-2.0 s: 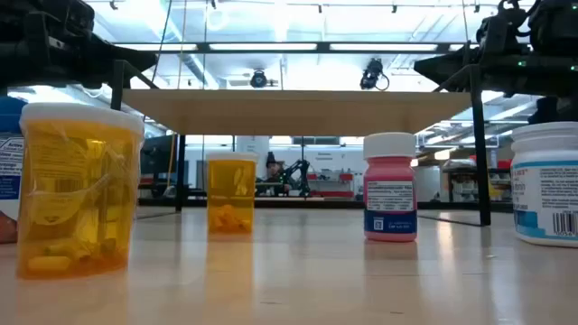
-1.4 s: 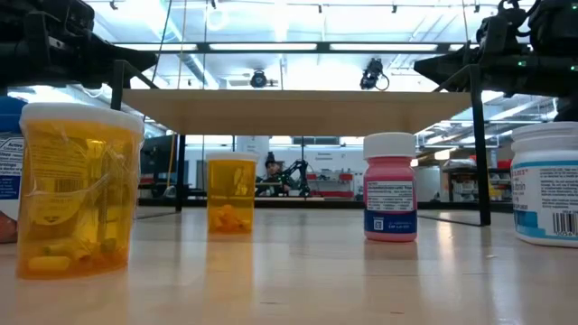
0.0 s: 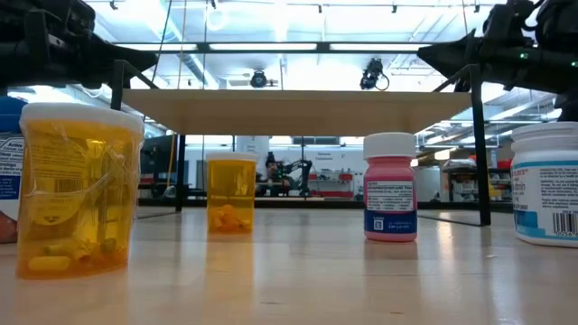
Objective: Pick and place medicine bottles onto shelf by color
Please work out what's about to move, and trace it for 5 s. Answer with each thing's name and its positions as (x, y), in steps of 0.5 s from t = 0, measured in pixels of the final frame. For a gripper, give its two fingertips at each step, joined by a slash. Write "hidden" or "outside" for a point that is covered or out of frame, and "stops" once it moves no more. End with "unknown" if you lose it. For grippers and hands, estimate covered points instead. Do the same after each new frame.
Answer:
blue-capped clear medicine bottle: (32, 170) (32, 170) (32, 170) (32, 170) (32, 170) (32, 170) (32, 170) (32, 170) (34, 170) (70, 134) (159, 46)
robot's left gripper: (158, 61)/(157, 60) (159, 41)/(156, 36) outside outside (82, 7)/outside (40, 78)/(63, 65) (21, 102)/(38, 99) (26, 128)/(39, 123) (22, 157)/(33, 157) (44, 156)/(52, 151) (144, 22)/outside
robot's right gripper: (417, 51)/(417, 52) (417, 51)/(417, 53) (417, 52)/(416, 53) (417, 50)/(417, 52) (417, 52)/(416, 56) (421, 42)/(414, 57) stops

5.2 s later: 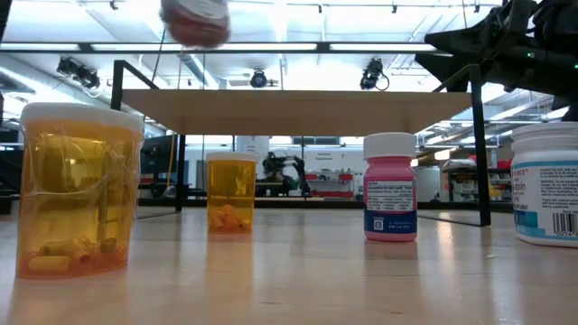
blue-capped clear medicine bottle: (194, 11) (230, 55) (230, 88) (231, 89) (231, 90) (225, 67) (195, 64) (197, 86) (211, 93) (226, 96) (238, 97)
robot's left gripper: (192, 7)/outside (228, 55)/(228, 45) (235, 86)/(230, 80) (236, 90)/(230, 84) (236, 88)/(230, 81) (229, 67)/(225, 59) (186, 66)/(176, 58) (200, 82)/(189, 77) (199, 92)/(187, 88) (215, 71)/(205, 67) (214, 70)/(207, 67)

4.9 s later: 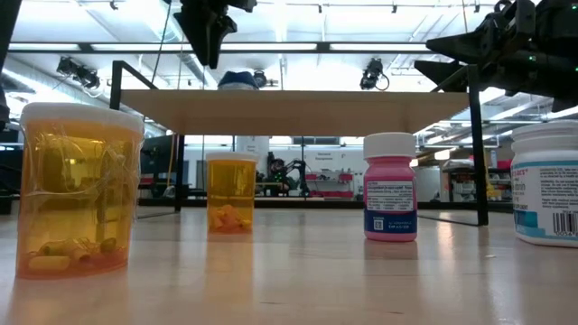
blue-capped clear medicine bottle: (238, 97) (238, 97) (238, 97) (238, 97) (233, 97) (226, 97) (220, 97) stops
robot's left gripper: (215, 70)/(207, 66) (239, 32)/(236, 30) (285, 66)/(293, 65) (268, 100)/(272, 100) (267, 101)/(270, 101) (253, 101)/(255, 101) (250, 101)/(251, 101) (250, 100)/(252, 100) (251, 99)/(252, 99) (252, 98)/(253, 98) (316, 5)/outside

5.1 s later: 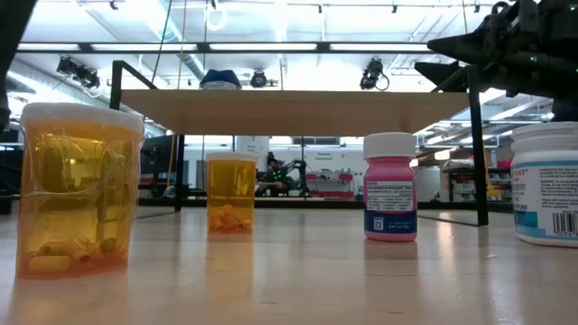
robot's right gripper: (426, 46)/(414, 67) (415, 38)/(404, 59) (411, 43)/(407, 60) (487, 77)/(481, 99) (532, 93)/(524, 107) (568, 113)/(546, 123) (568, 134)/(539, 137) (553, 134)/(531, 137) (539, 135)/(522, 136) (546, 131)/(524, 132) (548, 126)/(528, 126)

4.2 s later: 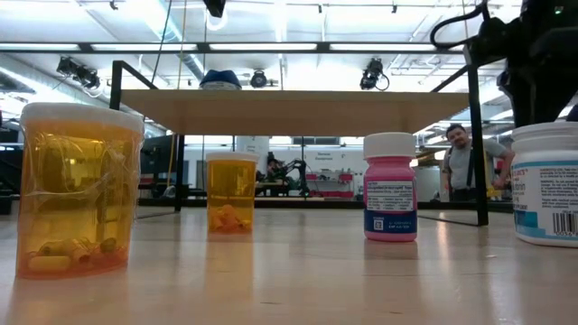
robot's right gripper: (543, 134)/(525, 136) (548, 129)/(527, 131) (550, 125)/(533, 125) (553, 147)/(538, 142) (550, 151)/(538, 146) (538, 156)/(533, 150) (535, 156)/(533, 150) (541, 173)/(540, 165) (540, 171)/(541, 166) (525, 99)/(526, 102) (465, 54)/(468, 59)

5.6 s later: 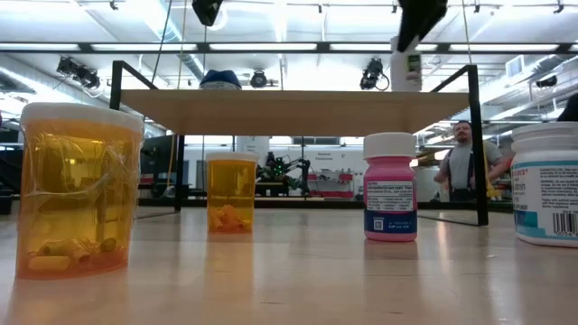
white aspirin bottle: (406, 66) (387, 81) (383, 88) stops
robot's right gripper: (397, 54)/(403, 57) (377, 71)/(386, 77) (373, 78)/(384, 83) (375, 78)/(389, 83) (372, 77)/(386, 81) (371, 79)/(386, 84) (371, 87)/(386, 91) (373, 88)/(390, 92) (365, 66)/(385, 75) (388, 12)/(401, 33) outside/(456, 11)

